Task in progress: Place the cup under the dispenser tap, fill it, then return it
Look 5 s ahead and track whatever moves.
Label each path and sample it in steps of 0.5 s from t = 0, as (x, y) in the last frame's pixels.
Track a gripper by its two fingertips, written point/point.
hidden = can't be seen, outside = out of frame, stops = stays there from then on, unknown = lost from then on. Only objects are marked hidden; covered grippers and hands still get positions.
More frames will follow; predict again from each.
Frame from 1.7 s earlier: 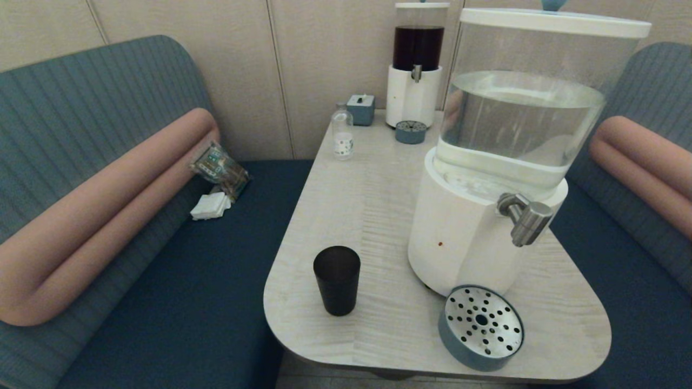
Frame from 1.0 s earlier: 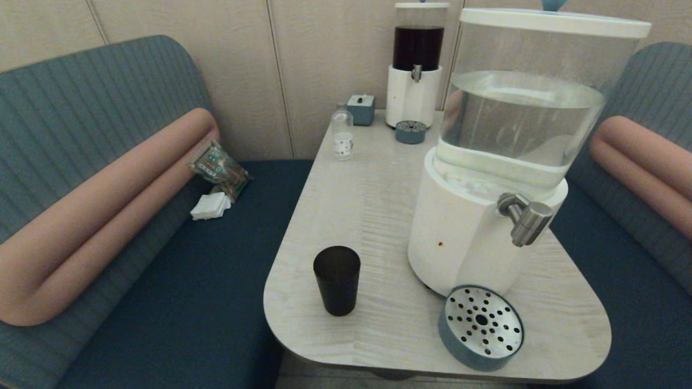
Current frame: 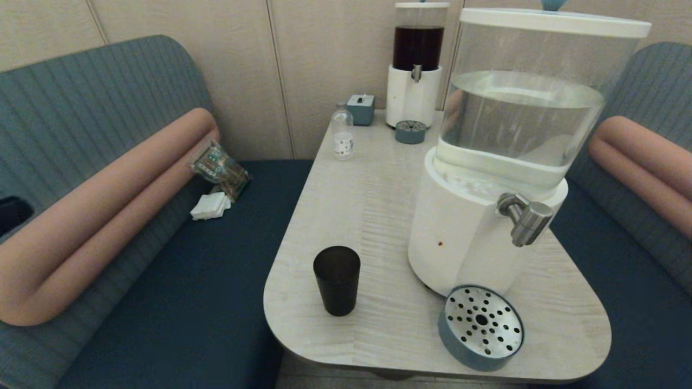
robot's left gripper: (16, 200)/(16, 199) (199, 228)/(200, 229) (240, 262)/(240, 263) (257, 278)/(257, 279) (269, 276)/(270, 277) (274, 274)/(275, 275) (276, 275)/(276, 276) (277, 275)/(278, 276) (278, 266)/(286, 289) (292, 262)/(302, 296) (306, 260)/(317, 297)

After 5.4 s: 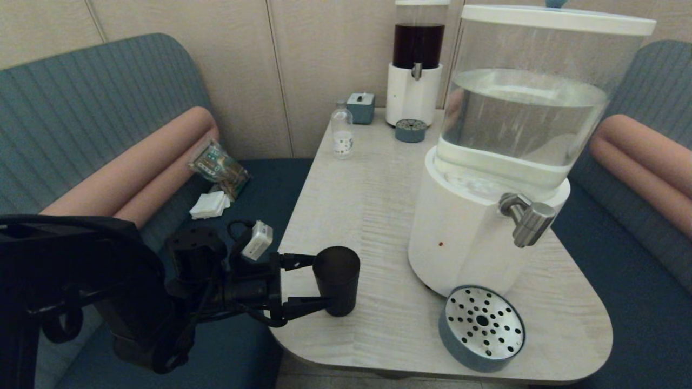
black cup: (337, 281) (337, 277) (339, 274) (344, 278) (369, 285) (416, 270) (461, 276) (472, 285) (483, 294) (487, 295) (491, 296)
robot's left gripper: (322, 256)/(333, 295) (334, 250)/(348, 286) (338, 248)/(354, 281) (345, 262)/(355, 283) (372, 266)/(383, 292) (418, 247)/(433, 276) (457, 255)/(476, 285) (474, 266)/(494, 295) (478, 273)/(497, 302) (478, 273)/(497, 301) (475, 271)/(500, 308)

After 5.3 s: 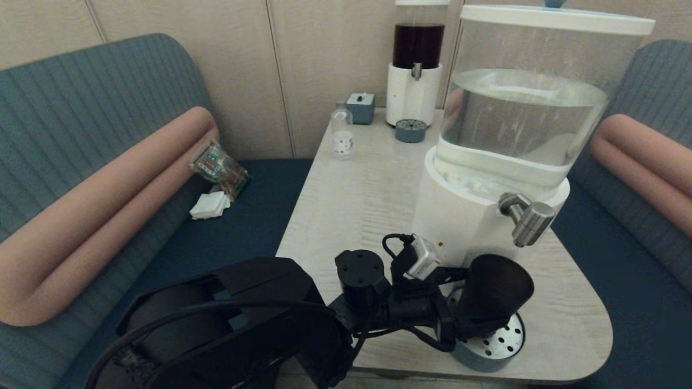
robot's left gripper: (473, 269)/(502, 312) (469, 271)/(501, 319) (461, 280)/(495, 334) (434, 289)/(469, 349) (355, 269)/(370, 298) (216, 214)/(216, 214) (27, 203)/(27, 203) outside outside outside outside

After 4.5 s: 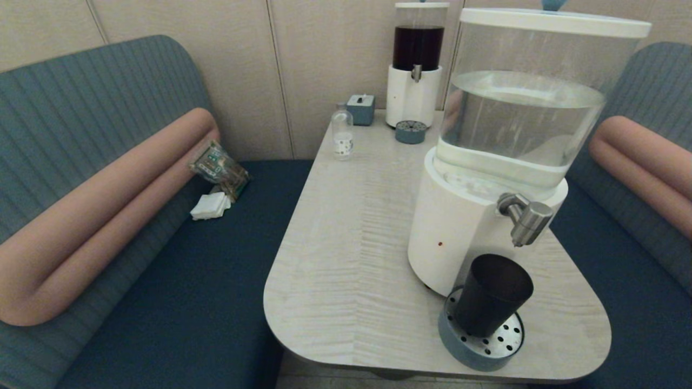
robot's right gripper: outside outside outside outside outside (616, 168)/(616, 169) (601, 175)/(602, 175) (581, 181)/(582, 181) (557, 186)/(558, 186) (542, 194)/(543, 194) (532, 195)/(533, 195)

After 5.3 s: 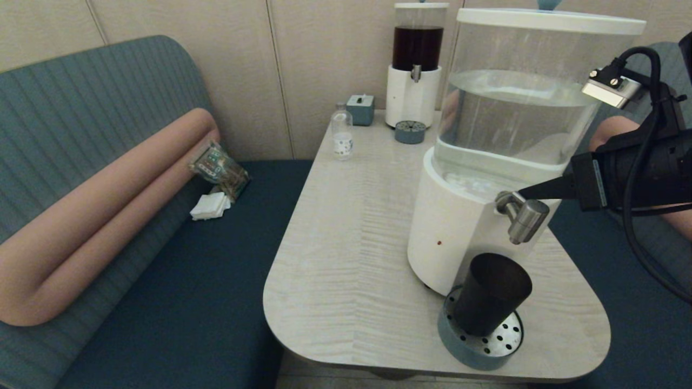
robot's right gripper: (525, 195)/(526, 195) (520, 198)/(521, 198) (520, 203)/(521, 203) (515, 203)/(516, 203) (509, 204)/(510, 203) (512, 173)/(513, 173) (546, 154)/(546, 154) (648, 177)/(649, 177) outside (670, 200)/outside outside

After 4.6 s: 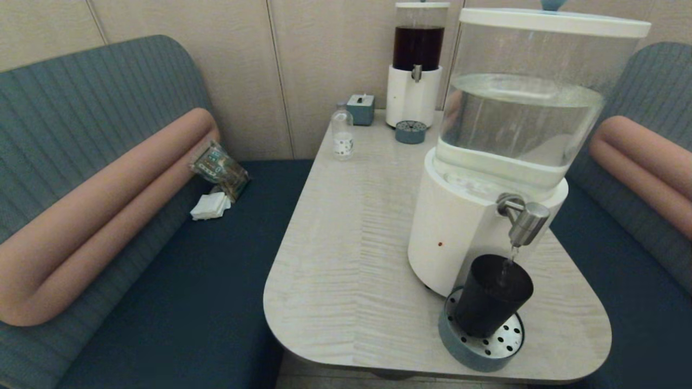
robot's left gripper: outside outside outside outside outside outside outside (106, 89)/(106, 89) (239, 161)/(240, 162) (425, 200)/(426, 202) (465, 214)/(465, 215)

